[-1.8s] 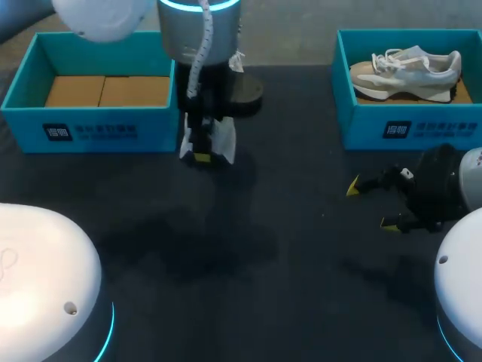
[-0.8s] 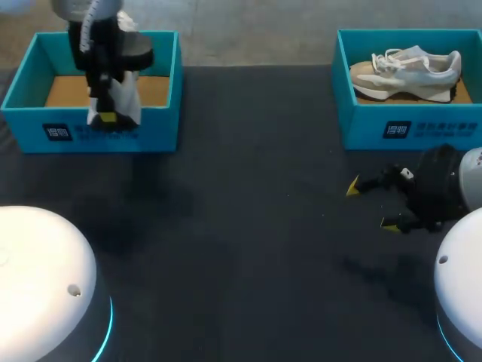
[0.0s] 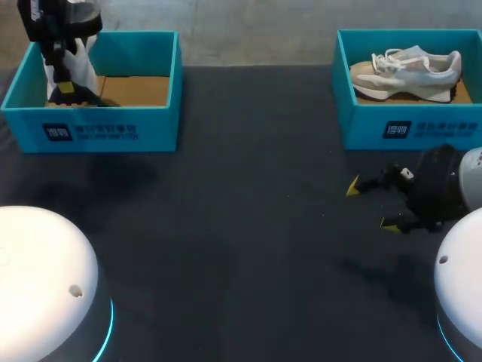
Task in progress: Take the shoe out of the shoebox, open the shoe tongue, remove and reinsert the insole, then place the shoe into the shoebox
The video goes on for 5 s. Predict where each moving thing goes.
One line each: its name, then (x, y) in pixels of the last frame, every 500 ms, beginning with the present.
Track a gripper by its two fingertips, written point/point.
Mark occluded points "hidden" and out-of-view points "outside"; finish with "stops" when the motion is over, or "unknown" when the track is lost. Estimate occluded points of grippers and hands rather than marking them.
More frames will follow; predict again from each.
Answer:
white sneaker with black logo: (75, 54) (57, 49) (48, 46) (36, 36) (26, 33) (18, 32) (20, 32) (29, 29) (44, 28) (56, 29) (63, 35)
robot's left gripper: (68, 86)/(68, 90) (53, 80)/(53, 84) (46, 73)/(46, 77) (30, 56)/(30, 60) (18, 54)/(19, 57) (21, 51)/(22, 54) (21, 50)/(21, 53) (8, 51)/(6, 54) outside outside outside

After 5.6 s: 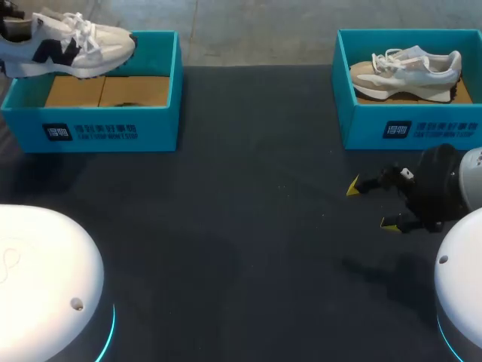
white sneaker with black logo: (66, 45) (75, 50) (82, 58) (90, 63) (94, 69) (95, 76) (97, 86) (100, 94) (102, 100) stops
robot's left gripper: outside (11, 45)/(5, 44) (23, 54)/(17, 52) (33, 61)/(27, 59) (38, 65)/(33, 64) (37, 75)/(31, 74) (38, 85)/(33, 84) (41, 93)/(35, 92) (45, 105)/(39, 104) (45, 111)/(40, 110) (56, 108)/(31, 103)

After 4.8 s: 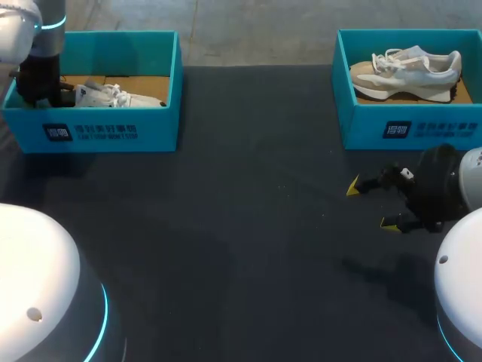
robot's left gripper: (50, 112)/(36, 109) (61, 98)/(26, 92) (58, 73)/(20, 73) (56, 64)/(17, 67) (56, 64)/(17, 67) (65, 57)/(28, 68) (80, 42)/(51, 64) (100, 42)/(88, 67) (99, 43)/(93, 70) stops
robot's right gripper: (350, 193)/(381, 221) (350, 193)/(381, 221) (350, 193)/(381, 221) (350, 193)/(381, 221) (350, 193)/(381, 221) (350, 193)/(381, 221) (369, 186)/(402, 212) (410, 152)/(448, 171) (424, 128)/(466, 142) (421, 129)/(465, 141) (424, 110)/(467, 121)

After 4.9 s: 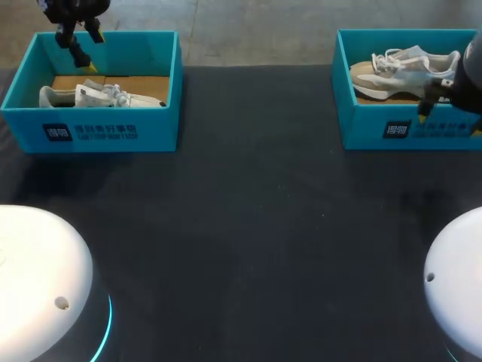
robot's right gripper: (424, 118)/(468, 130) (422, 83)/(464, 92) (427, 62)/(467, 67) (430, 50)/(469, 55) (437, 50)/(476, 54) (440, 47)/(478, 51) (439, 49)/(475, 52) (442, 51)/(476, 55) (441, 63)/(472, 66) (442, 72)/(472, 74) (439, 78)/(466, 80)

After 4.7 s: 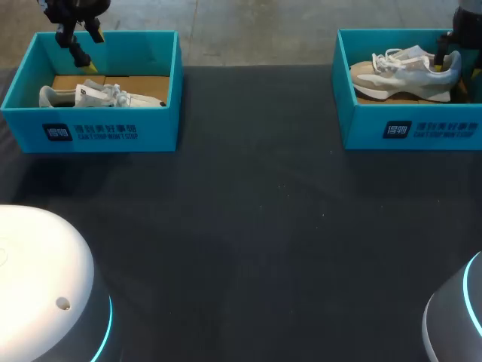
beige and white sneaker: (408, 75) (408, 75) (408, 73) (414, 54) (423, 31) (421, 26) (412, 34) (403, 42) (399, 48) (399, 51) (381, 70)
robot's right gripper: (440, 73)/(469, 75) (444, 79)/(462, 81) (452, 82)/(458, 82) (466, 66)/(472, 66) (480, 39)/outside outside (480, 25)/outside (470, 48)/(479, 47) (468, 53)/(477, 53) (469, 53)/(478, 53) (452, 73)/(461, 72)

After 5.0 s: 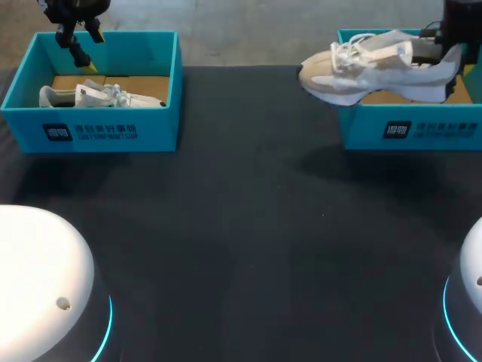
beige and white sneaker: (381, 70) (345, 91) (317, 126) (296, 160) (290, 185) (273, 204) (264, 217) (261, 219) stops
robot's right gripper: (452, 73)/(461, 72) (418, 96)/(427, 96) (394, 128)/(403, 128) (375, 160)/(384, 159) (367, 179)/(376, 178) (344, 202)/(352, 202) (330, 217)/(338, 217) (308, 213)/(333, 213) (293, 191)/(335, 194) (295, 184)/(339, 184) (297, 185)/(341, 185)

